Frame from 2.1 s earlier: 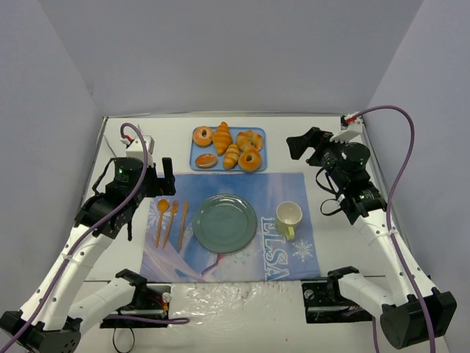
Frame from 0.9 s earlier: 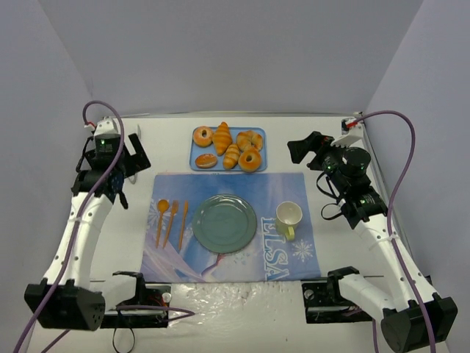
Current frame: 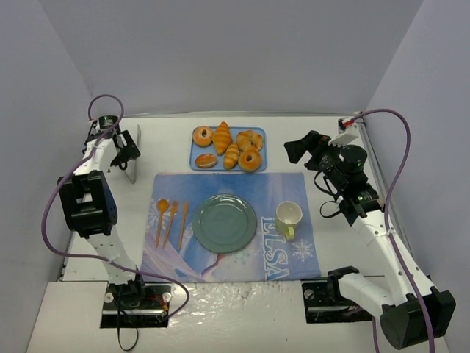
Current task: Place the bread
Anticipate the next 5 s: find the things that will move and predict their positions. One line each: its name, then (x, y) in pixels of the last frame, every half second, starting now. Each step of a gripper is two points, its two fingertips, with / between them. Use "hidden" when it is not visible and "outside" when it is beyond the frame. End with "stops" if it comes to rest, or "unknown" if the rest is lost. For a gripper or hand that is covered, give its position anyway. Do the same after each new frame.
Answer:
left gripper: (109, 140)/(126, 131) (115, 146)/(132, 137) (117, 143)/(134, 135) (116, 141)/(133, 132) (115, 138)/(132, 130) (119, 135)/(136, 127) (123, 137)/(140, 129) (122, 136)/(139, 129) (121, 134)/(135, 128) (121, 132)/(128, 129) (127, 130)/(134, 128)

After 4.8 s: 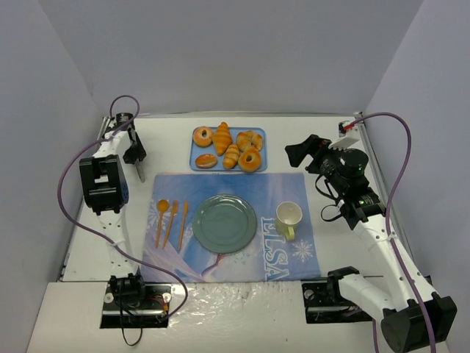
metal tongs: (135, 154) (132, 138) (148, 138) (177, 149) (194, 157) (202, 163) (203, 167) (203, 167) (201, 163) (202, 180) (213, 210)
oval bread roll: (206, 160) (206, 160) (206, 160) (206, 160) (206, 160) (206, 160) hidden hidden (208, 154) (213, 164) (228, 197)
left gripper: (127, 134)/(134, 132) (127, 124)/(134, 121) (146, 118)/(153, 116) (173, 124)/(180, 124) (192, 136)/(198, 135) (201, 145)/(210, 146) (203, 149)/(212, 150) (203, 149)/(211, 150) (204, 144)/(211, 144) (203, 157)/(209, 159) (217, 188)/(222, 191)

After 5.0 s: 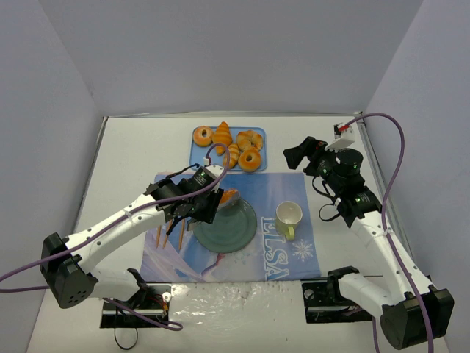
metal tongs: (213, 210) (214, 216) (216, 221) (215, 223) (208, 213) (167, 155) (139, 139) (137, 147) (136, 154) stops
oval bread roll: (228, 197) (229, 203) (230, 208) stops
left gripper: (217, 188)/(222, 191) (219, 193)/(225, 197) (221, 198)/(227, 202) (219, 199)/(226, 204) (211, 185)/(220, 190) (162, 129)/(170, 129) (131, 117)/(139, 114) (128, 126)/(140, 122) (126, 135)/(141, 129) (122, 133)/(140, 127) (144, 109)/(166, 106)

